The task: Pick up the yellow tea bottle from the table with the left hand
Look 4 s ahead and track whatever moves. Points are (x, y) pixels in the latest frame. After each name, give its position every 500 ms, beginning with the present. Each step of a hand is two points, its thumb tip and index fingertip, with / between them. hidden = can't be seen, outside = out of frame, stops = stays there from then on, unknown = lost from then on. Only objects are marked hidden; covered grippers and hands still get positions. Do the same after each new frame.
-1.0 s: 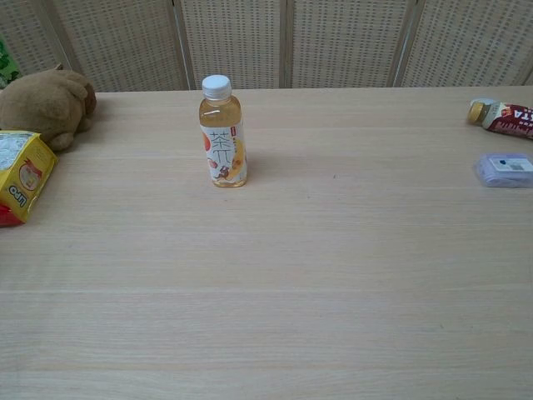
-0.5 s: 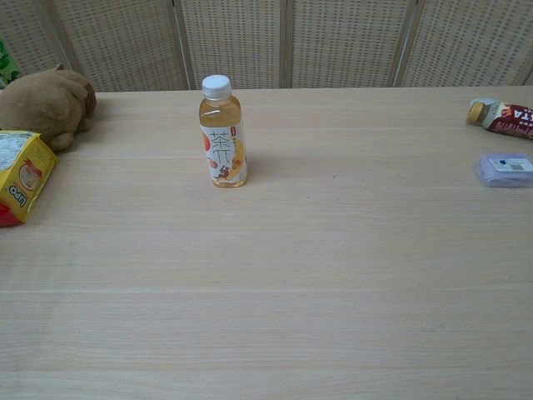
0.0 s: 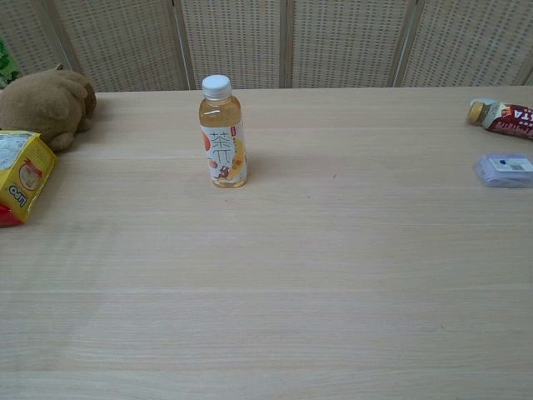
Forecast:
yellow tea bottle: (223, 135) (223, 135) (223, 135) (223, 135) (225, 135) (232, 138) (215, 106) (204, 73) hidden
left robot hand: outside (76, 131)/(77, 60) (153, 136)/(146, 76) (218, 138)/(205, 85) (242, 152)/(223, 98) (249, 144)/(235, 109) (233, 110)/(213, 79) (223, 78)/(198, 46) outside

